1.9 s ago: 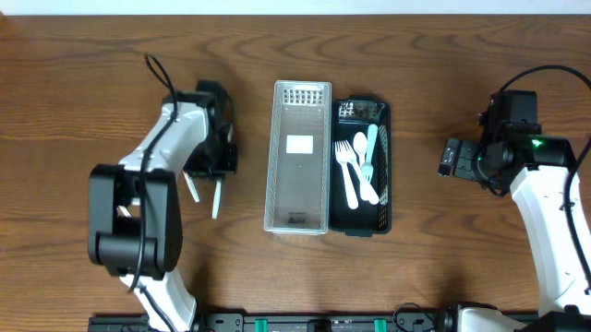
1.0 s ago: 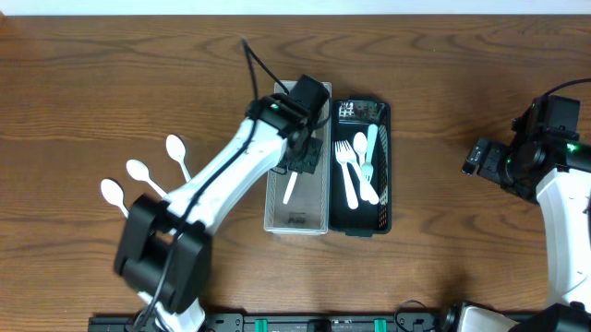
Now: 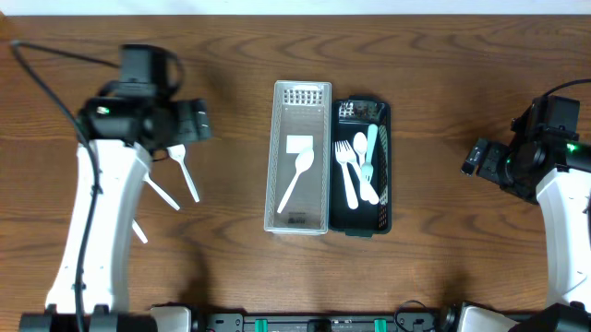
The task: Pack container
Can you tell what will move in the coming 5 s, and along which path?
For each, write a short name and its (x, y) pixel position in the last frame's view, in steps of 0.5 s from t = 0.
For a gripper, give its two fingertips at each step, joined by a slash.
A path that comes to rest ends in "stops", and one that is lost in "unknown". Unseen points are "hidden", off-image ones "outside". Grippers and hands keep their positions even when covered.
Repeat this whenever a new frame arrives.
white plastic spoon: (182, 167) (182, 167) (182, 167) (182, 167) (182, 167) (191, 167) (235, 169) (280, 170) (296, 171) (293, 172) (291, 172)
robot's left gripper: (145, 128)/(194, 118) (160, 160)/(198, 145) (168, 171)/(205, 156) (170, 171)/(203, 159) (178, 169)/(194, 162) (186, 166)/(187, 165) (206, 145)/(207, 144) (296, 143)/(297, 143) (289, 155)/(309, 161) (196, 123)/(247, 121) (101, 172)/(139, 141)

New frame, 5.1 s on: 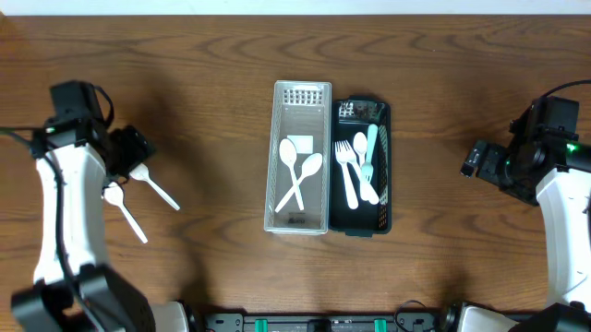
white plastic spoon: (291, 172) (291, 172) (291, 172) (291, 172) (291, 172) (291, 172) (292, 173) (299, 177) (306, 181) stops
white plastic spoon: (151, 184) (151, 184) (151, 184) (151, 184) (154, 184) (172, 180) (235, 152) (260, 162) (284, 172) stops
robot's left gripper: (107, 181)/(144, 151) (129, 192)/(162, 165) (139, 193)/(171, 167) (147, 187)/(164, 173) (155, 180)/(157, 179) (167, 182)/(168, 182) (259, 141)/(260, 141) (301, 164)/(309, 166) (259, 137)/(291, 143) (99, 170)/(142, 141) (97, 204)/(129, 170)

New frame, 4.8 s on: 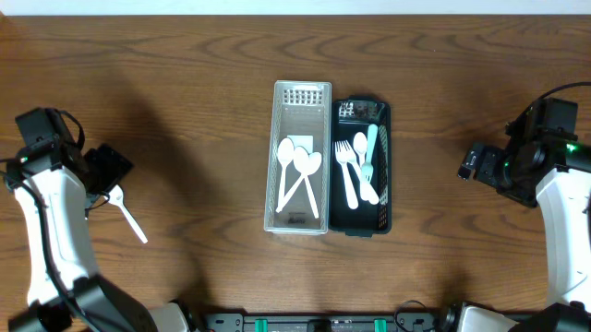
white plastic spoon: (123, 209) (123, 209) (125, 208) (129, 206) (139, 199) (200, 174) (275, 166) (296, 187) (294, 192) stops
robot's left gripper: (88, 200)/(121, 166) (111, 210)/(141, 179) (119, 212)/(148, 183) (130, 201)/(137, 195) (137, 196)/(137, 195) (192, 146)/(193, 146) (292, 158)/(293, 158) (297, 171)/(307, 174) (250, 120)/(295, 133) (176, 104)/(224, 104) (152, 118)/(203, 113)
robot's right gripper: (461, 167)/(505, 187) (461, 167)/(505, 187) (461, 167)/(505, 187) (461, 167)/(505, 187) (461, 167)/(505, 187) (461, 167)/(505, 187) (461, 167)/(505, 187) (461, 167)/(505, 187) (452, 157)/(497, 173) (417, 112)/(466, 113) (427, 122)/(478, 120)

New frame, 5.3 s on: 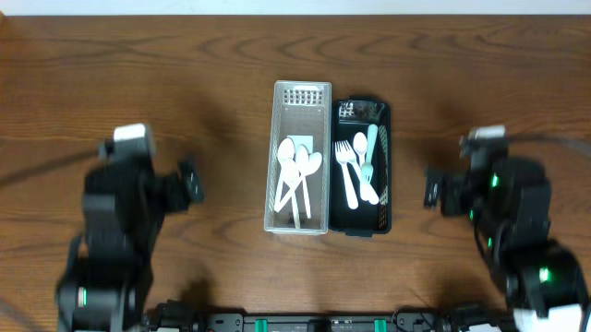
robot's left gripper: (134, 160)/(189, 152) (140, 239)/(192, 230) (139, 240)/(191, 231) (139, 240)/(191, 231) (138, 240)/(190, 231) (138, 240)/(190, 231) (138, 240)/(190, 231) (138, 240)/(190, 231) (137, 235)/(189, 225) (140, 186)/(192, 180) (148, 189)/(198, 184)
robot's right gripper: (426, 169)/(479, 165) (420, 220)/(470, 214) (420, 221)/(470, 216) (424, 221)/(474, 216) (434, 203)/(487, 200) (421, 187)/(471, 182) stops

